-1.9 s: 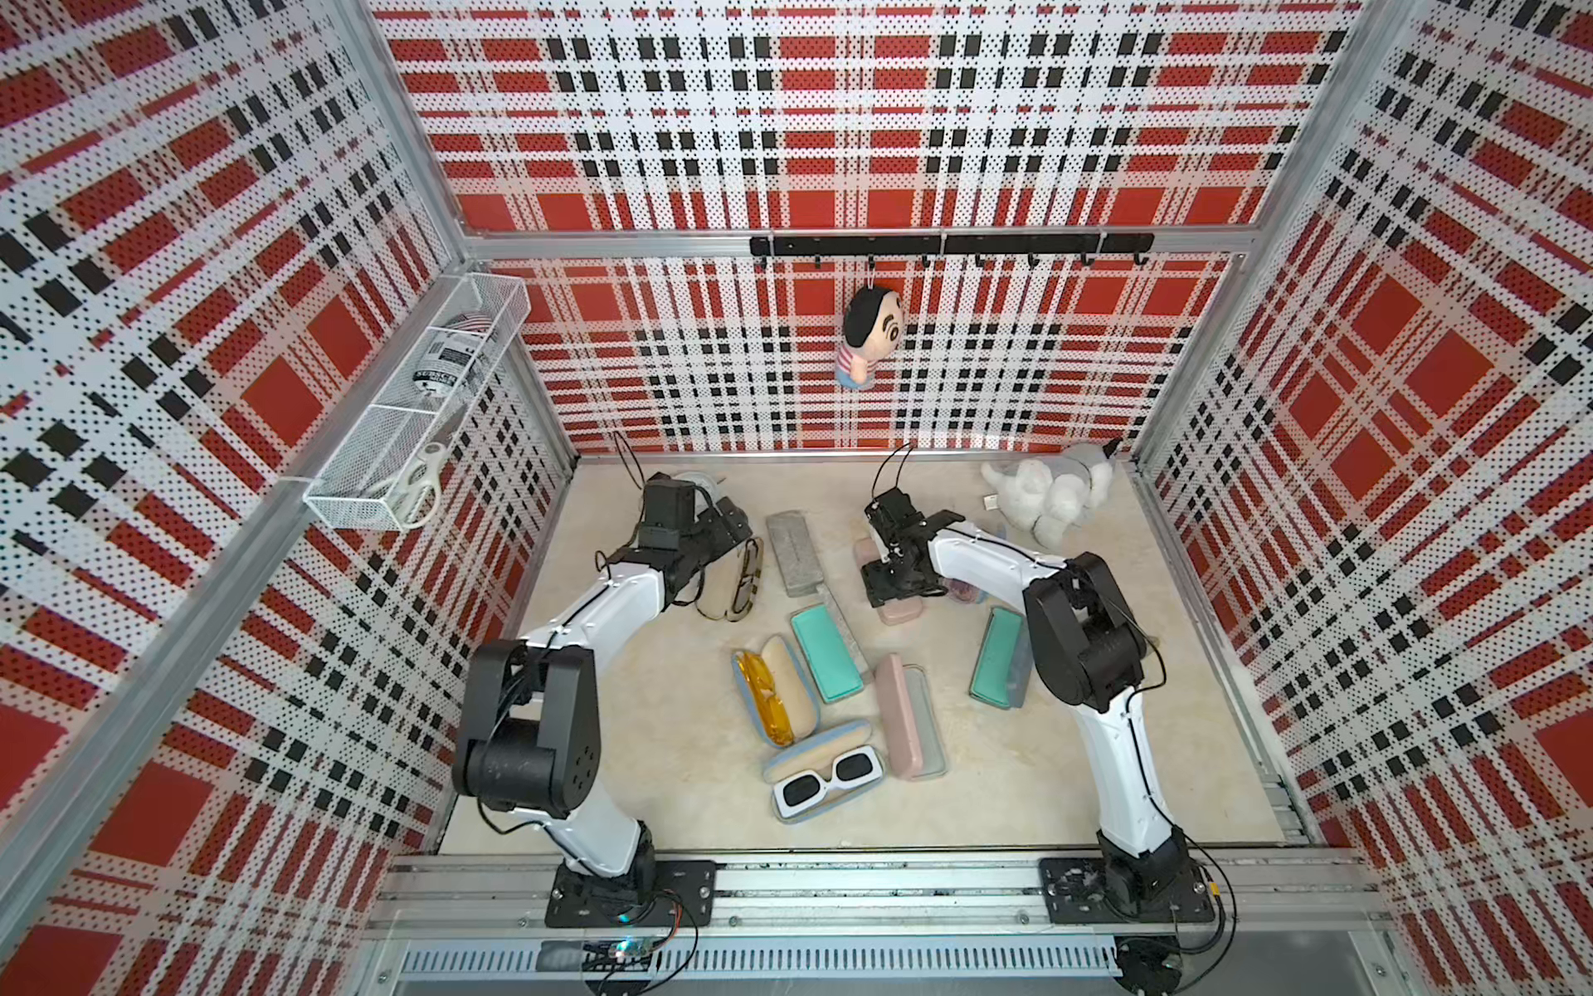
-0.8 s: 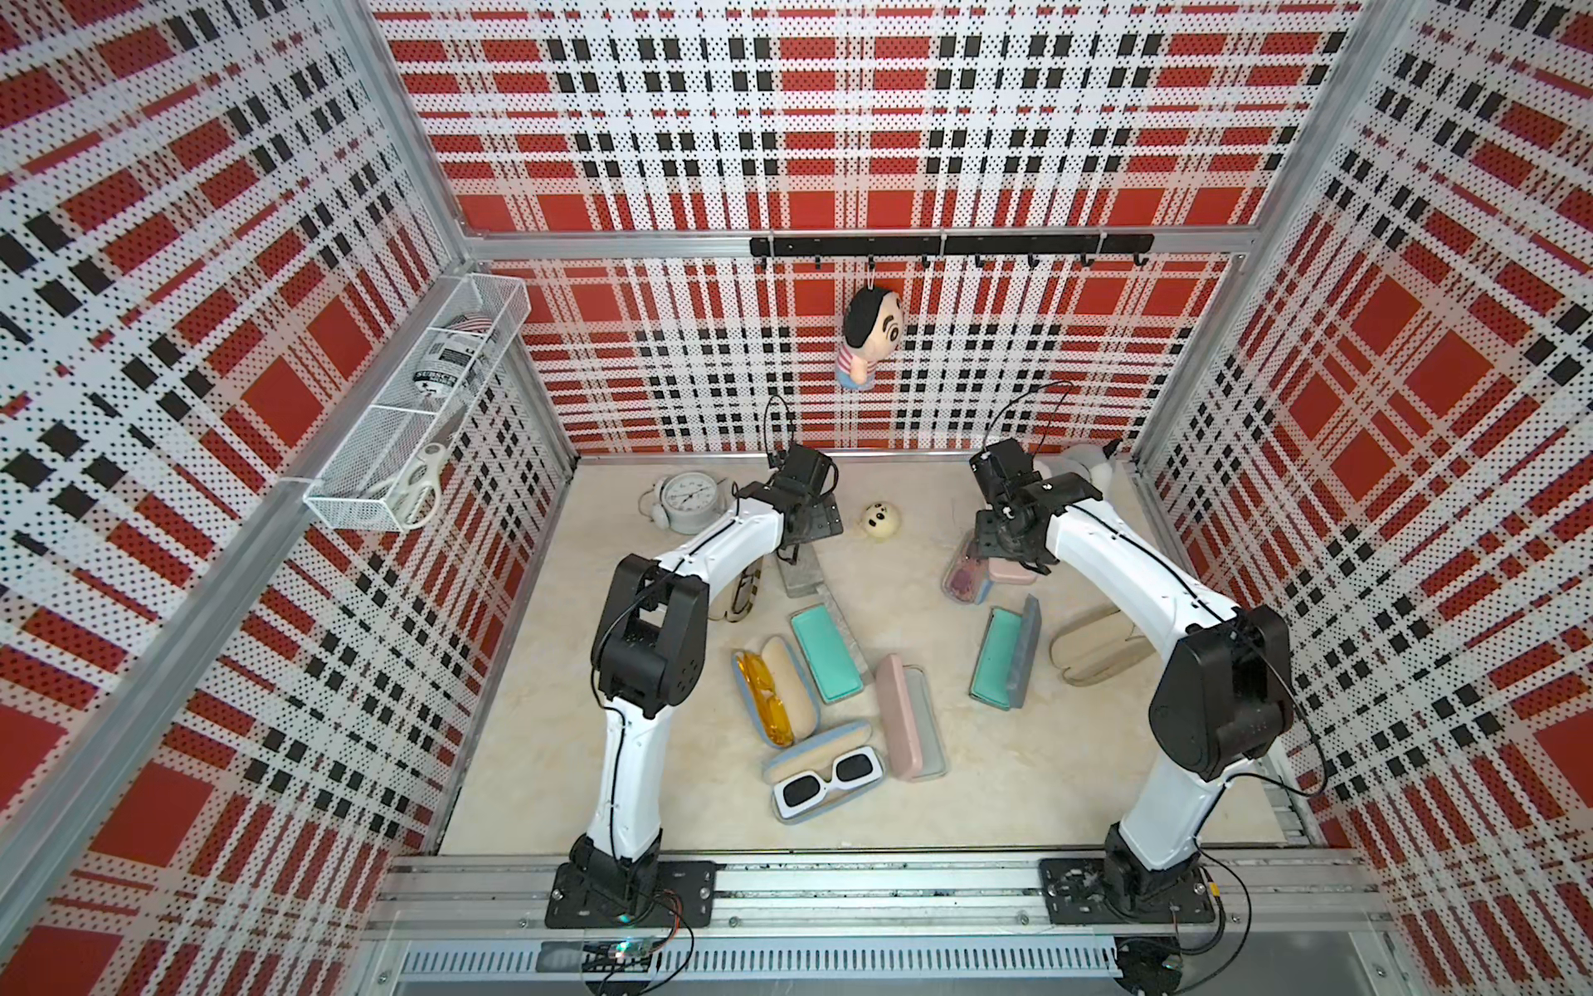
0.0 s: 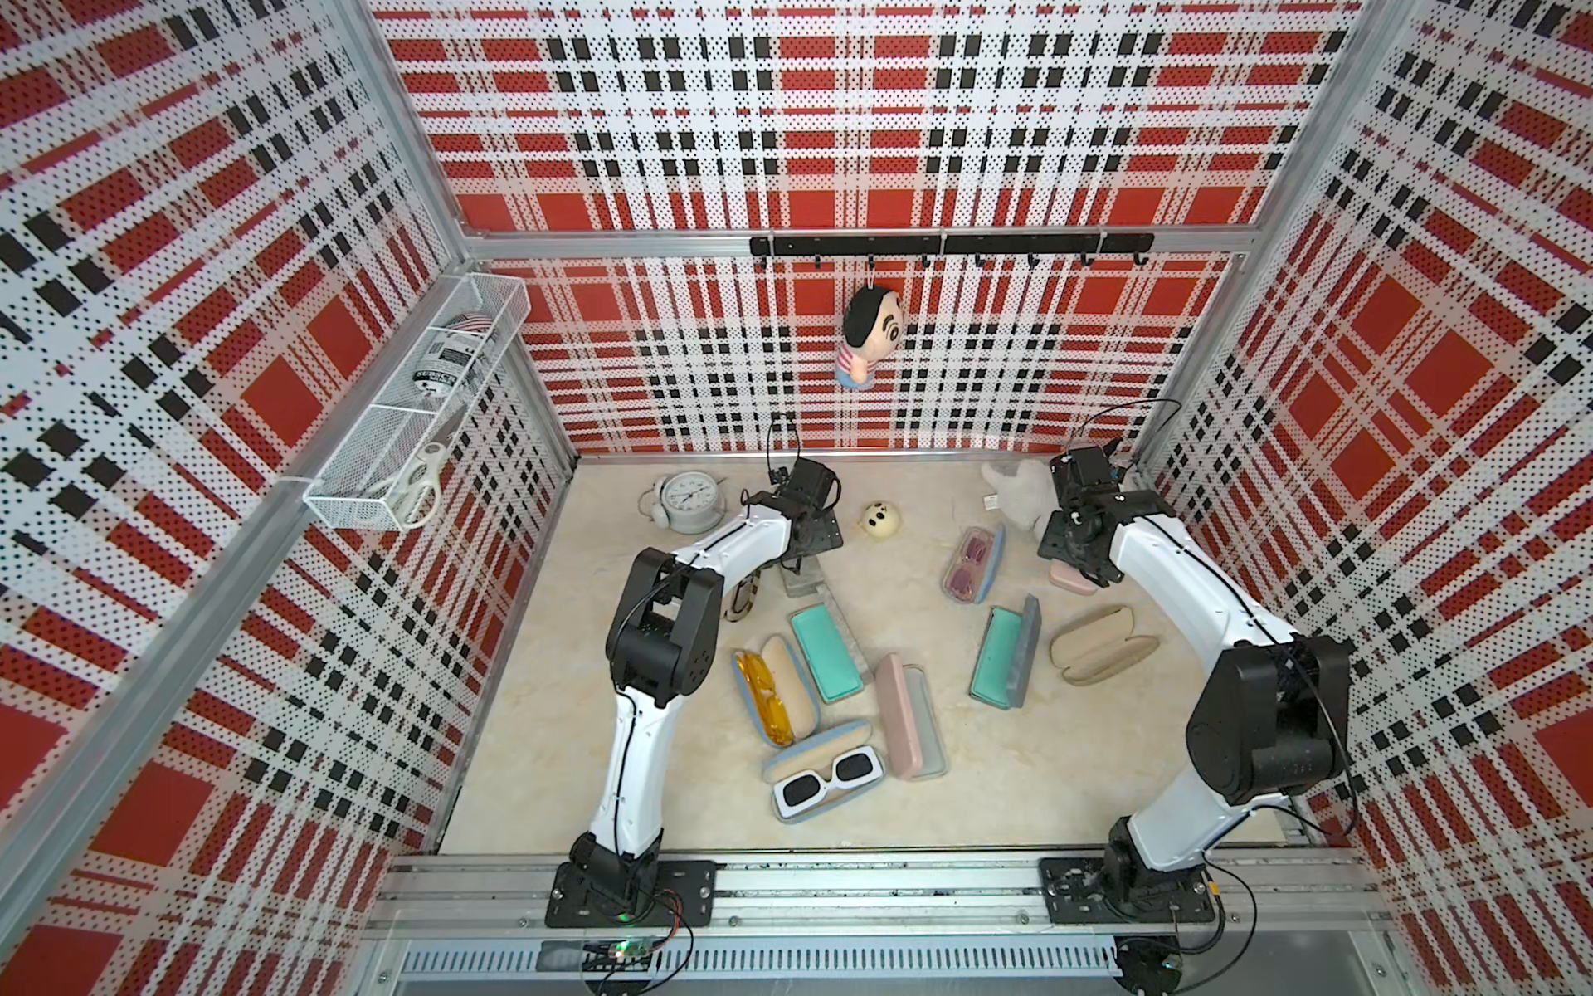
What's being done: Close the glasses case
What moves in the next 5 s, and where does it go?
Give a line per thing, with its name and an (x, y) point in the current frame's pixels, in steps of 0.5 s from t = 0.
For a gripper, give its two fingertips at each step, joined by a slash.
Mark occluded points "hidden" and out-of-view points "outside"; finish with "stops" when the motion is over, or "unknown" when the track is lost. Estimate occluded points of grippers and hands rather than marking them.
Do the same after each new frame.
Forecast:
pink glasses case: (1073, 565) (1103, 573) stops
grey glasses case: (794, 553) (796, 553) (796, 553) (796, 553) (799, 546) (787, 533) (664, 599) (613, 638) stops
robot's left gripper: (775, 551)/(827, 536) (776, 560)/(828, 546) (775, 558)/(826, 544) (780, 556)/(818, 545) (784, 555)/(819, 545) (777, 490)/(817, 477) (600, 590)/(636, 562) (580, 650)/(613, 619) (589, 667)/(633, 625) (680, 558)/(726, 527) (884, 522)/(887, 521)
robot's right gripper: (1061, 545)/(1106, 560) (1090, 553)/(1132, 575) (1099, 557)/(1135, 581) (1091, 565)/(1125, 589) (1089, 572)/(1129, 599) (1109, 541)/(1155, 574) (1050, 539)/(1102, 563) (1020, 529)/(1074, 548) (1019, 529)/(1073, 548) (1033, 528)/(1060, 537) (1040, 549)/(1041, 549)

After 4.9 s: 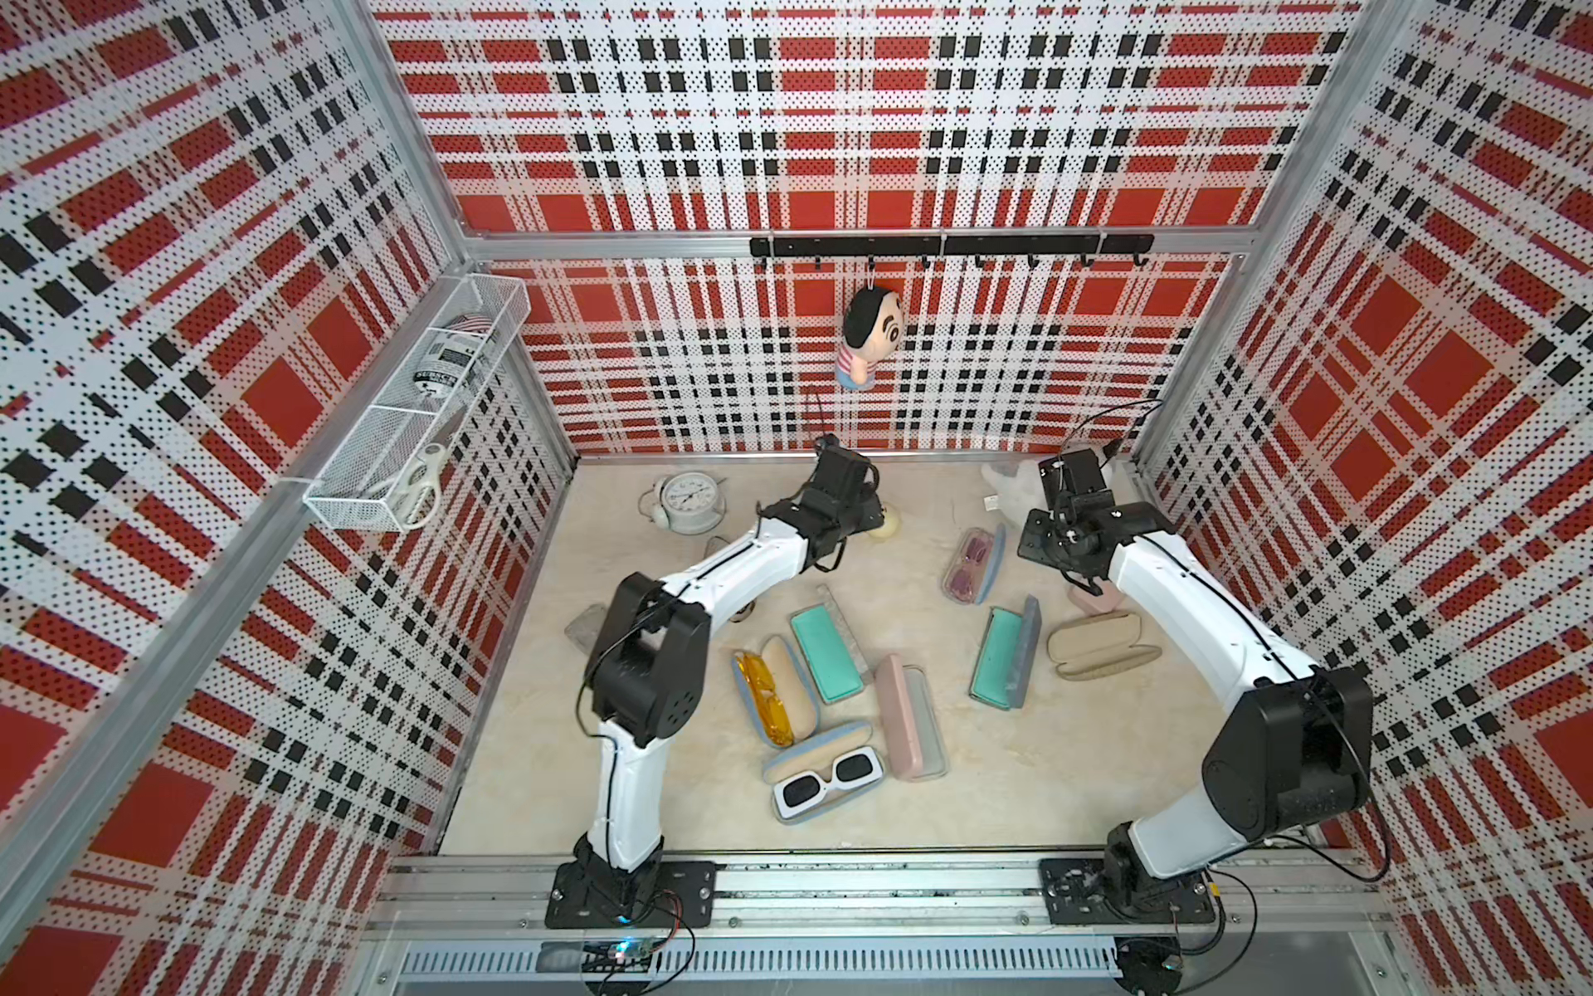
robot's left gripper: (863, 503)/(867, 501) (921, 546)/(923, 546) (931, 552)/(934, 551) (944, 560)/(947, 560) (946, 565)/(949, 565) (947, 567)/(950, 566) (946, 567)/(949, 567) (945, 567)/(948, 567) (948, 570)/(951, 570) (947, 571)/(950, 571) (905, 545)/(939, 541)
robot's right gripper: (1045, 544)/(1046, 544) (1019, 573)/(1021, 574) (1003, 550)/(1007, 551) (996, 545)/(1001, 546) (994, 545)/(999, 546) (988, 544)/(989, 544) (982, 540)/(983, 540) (973, 533)/(973, 533) (958, 534)/(959, 535) (957, 538)/(957, 538) (940, 540)/(956, 543)

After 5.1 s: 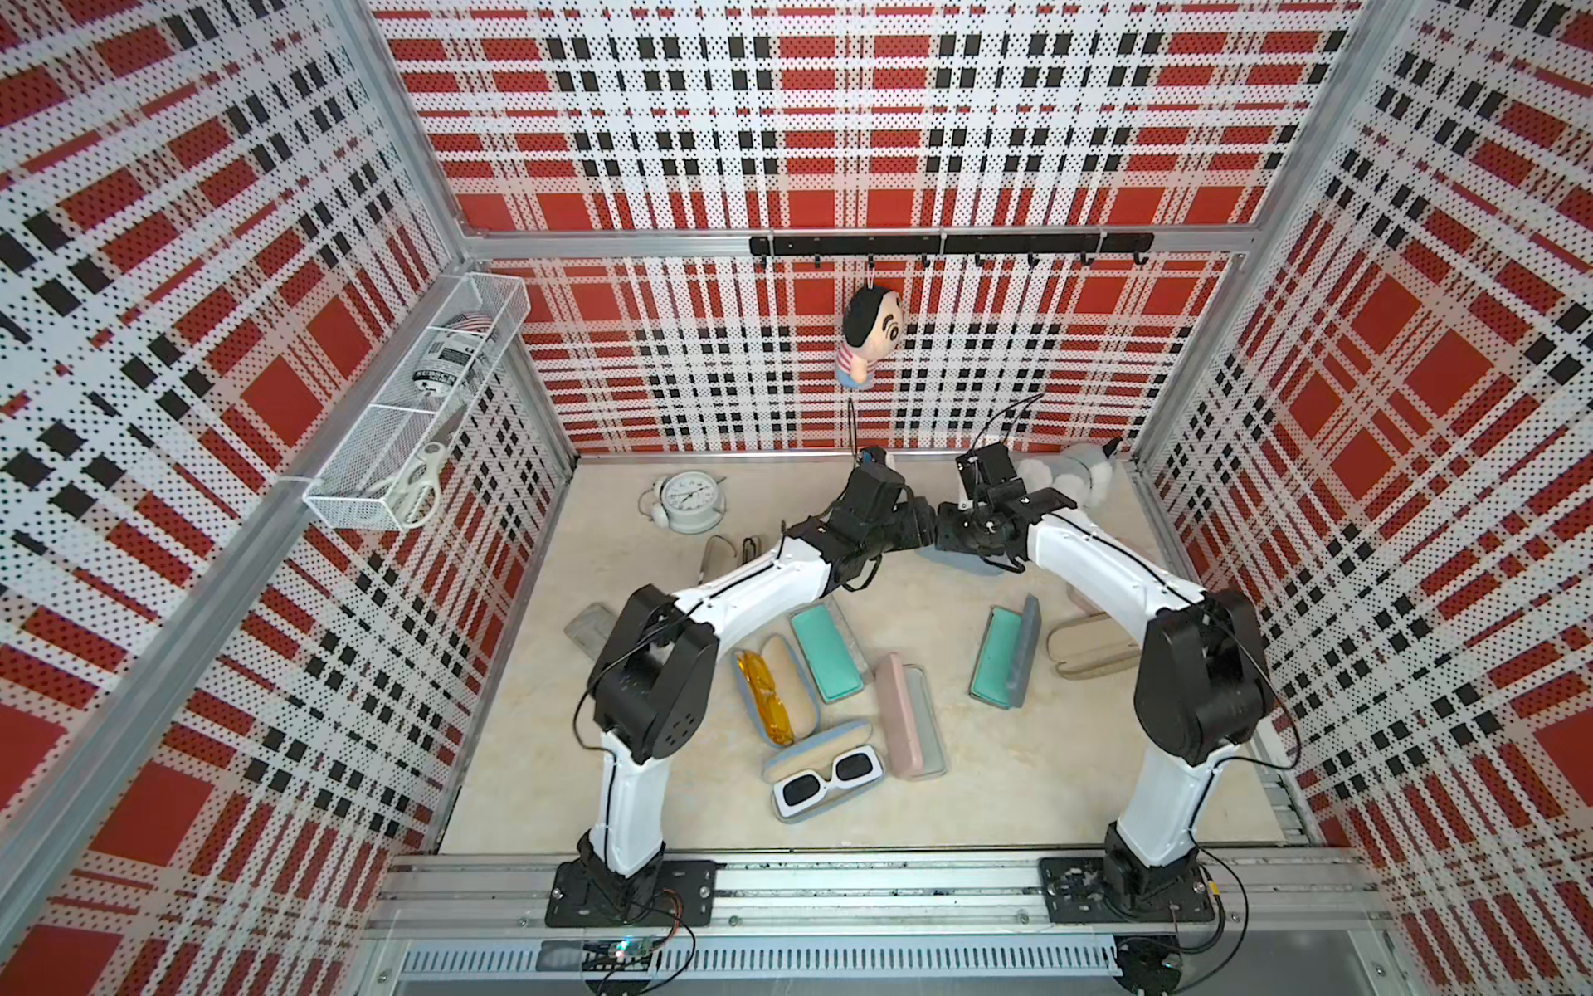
grey case with teal lining: (829, 645) (829, 645) (829, 647) (816, 615) (889, 580) (899, 585) stops
robot's left gripper: (897, 522)/(937, 516) (757, 522)/(813, 496) (690, 548)/(742, 513) (697, 556)/(749, 523) (748, 566)/(800, 539) (796, 566)/(847, 545) (845, 559)/(851, 557) (863, 578)/(865, 578) (864, 595)/(866, 594) stops
robot's right gripper: (933, 533)/(955, 536) (833, 606)/(869, 594) (832, 638)/(850, 631) (833, 605)/(841, 603) (907, 571)/(916, 570) (906, 572)/(925, 568) (925, 544)/(933, 543) (941, 552)/(941, 552) (928, 566)/(928, 566) (920, 569)/(921, 569) (901, 578)/(902, 578)

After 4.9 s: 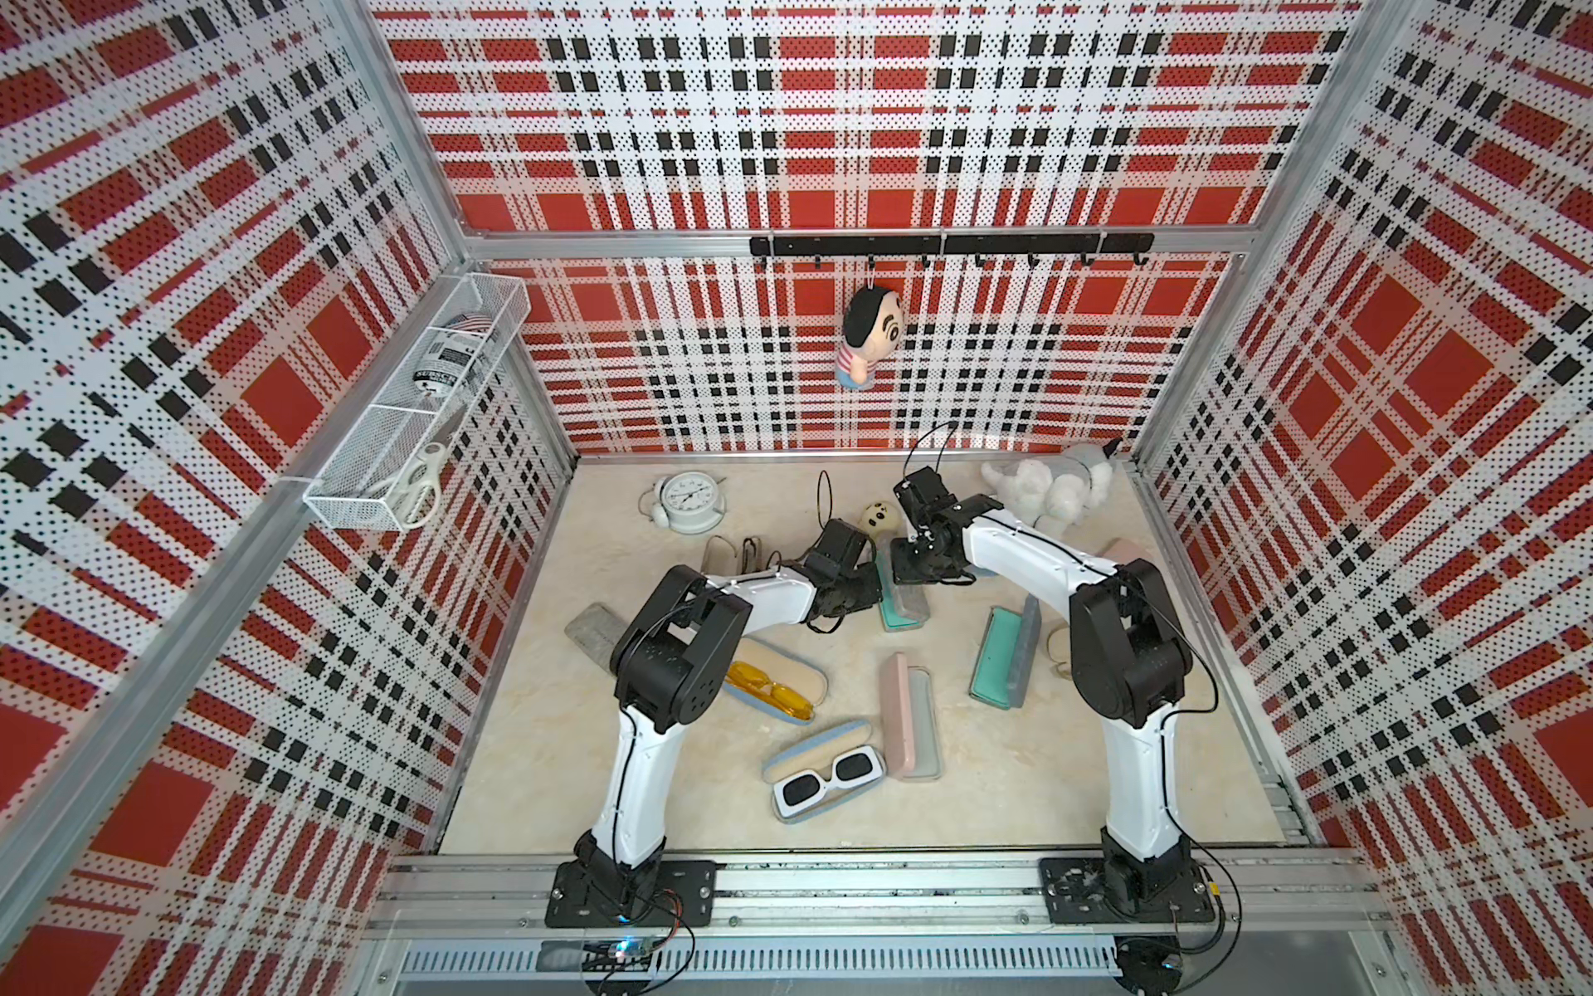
robot's left gripper: (875, 593)/(877, 592) (878, 595)/(881, 594) (884, 541)/(891, 539) (967, 608)/(970, 609) (972, 634)/(974, 634) stops
robot's right gripper: (906, 575)/(907, 575) (901, 579)/(909, 579) (987, 574)/(988, 575) (1056, 617)/(1057, 618) (1052, 643)/(1052, 643) (1036, 649)/(1037, 649) (1027, 654)/(1028, 655) stops

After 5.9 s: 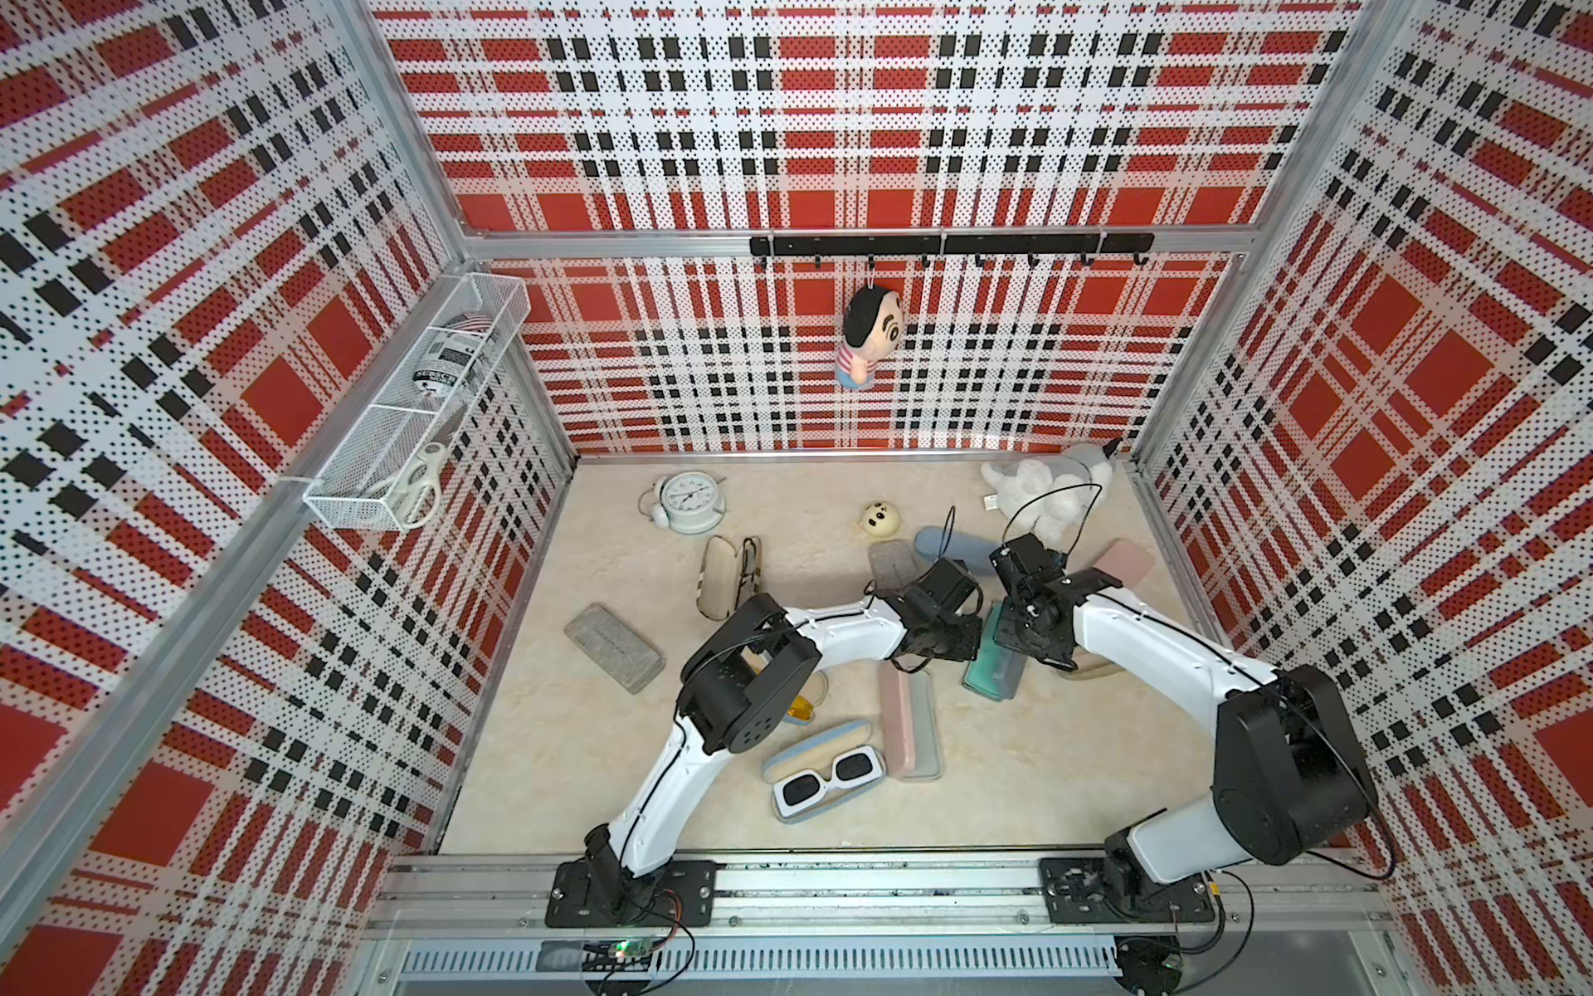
robot's left gripper: (974, 647)/(976, 647) (972, 646)/(975, 646) (972, 645)/(974, 645) (969, 598)/(972, 598) (888, 623)/(890, 623) (890, 697)/(893, 697) (888, 708)/(891, 708) (901, 717)/(904, 717) stops
robot's right gripper: (1026, 639)/(1028, 639) (1010, 633)/(1010, 633) (1000, 634)/(1001, 634) (993, 618)/(994, 618) (968, 671)/(969, 671) (970, 706)/(971, 706) (961, 710)/(962, 711) (949, 706)/(951, 706) stops

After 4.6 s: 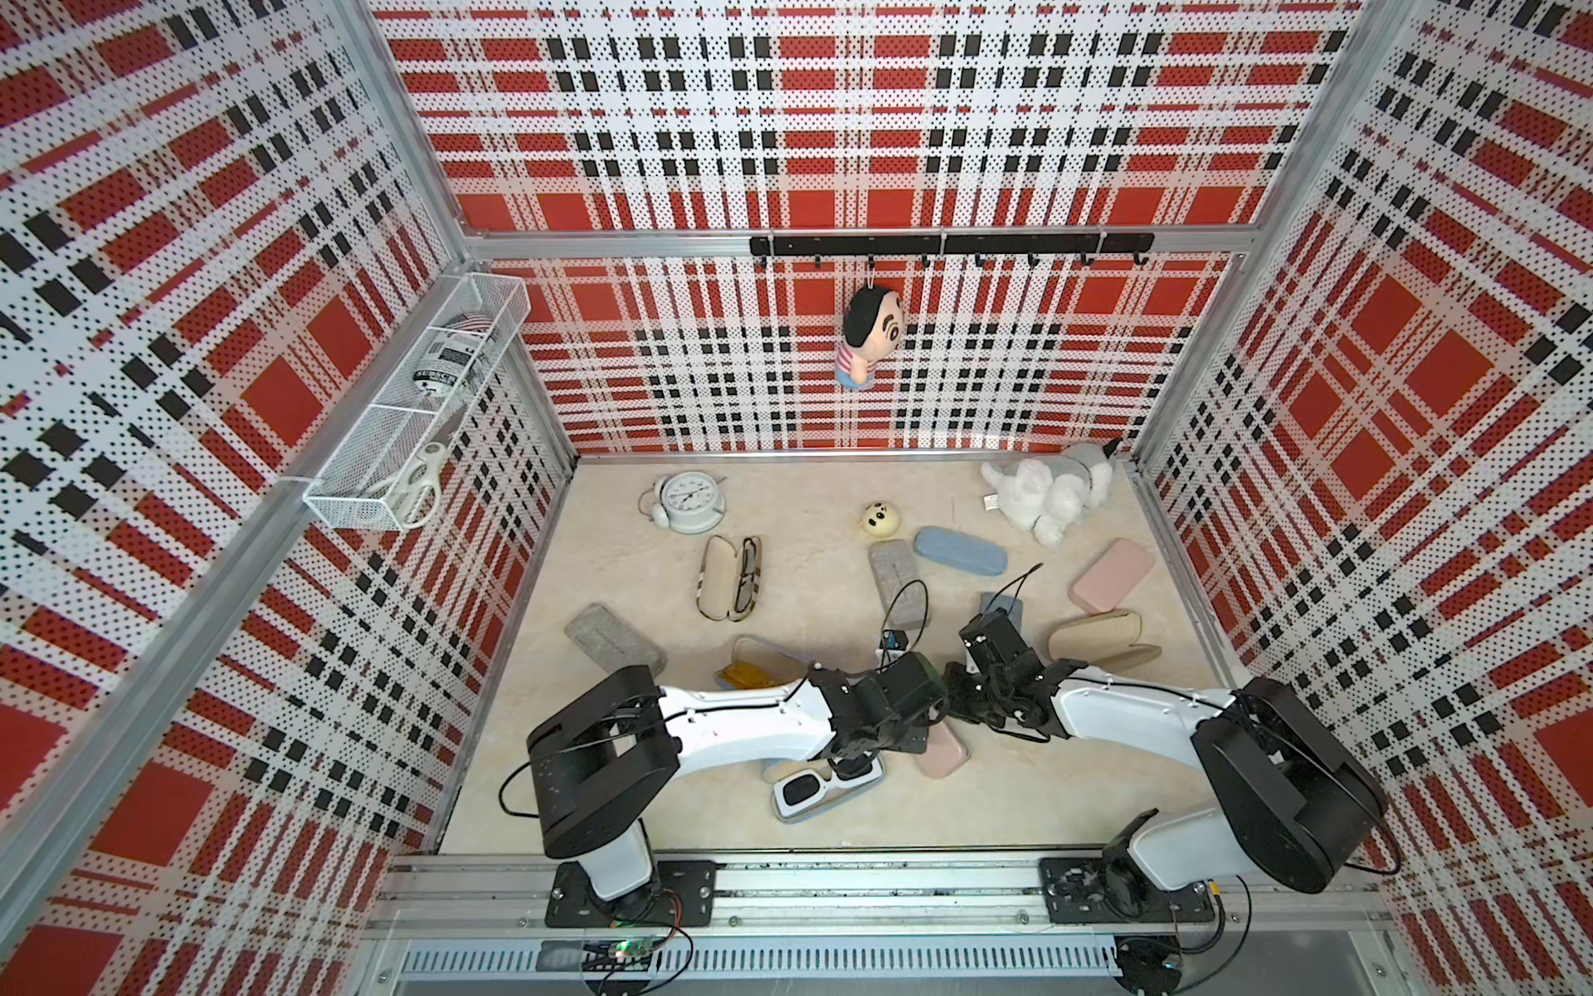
blue case with orange glasses: (772, 680) (772, 680) (772, 680) (772, 680) (772, 680) (771, 680) (770, 681) (767, 685) (772, 680) (782, 677) (809, 637)
robot's left gripper: (907, 724)/(910, 724) (913, 722)/(915, 723) (916, 719)/(919, 720) (881, 617)/(921, 615) (768, 595)/(825, 571) (731, 621)/(784, 590) (717, 622)/(766, 588) (715, 634)/(764, 599) stops
robot's right gripper: (935, 701)/(937, 701) (946, 703)/(949, 704) (959, 681)/(970, 685) (936, 618)/(965, 623) (881, 616)/(917, 608) (790, 664)/(817, 643) (780, 673)/(800, 656) (786, 673)/(792, 668) (791, 672)/(795, 669) (808, 668)/(812, 666) (845, 634)/(848, 632)

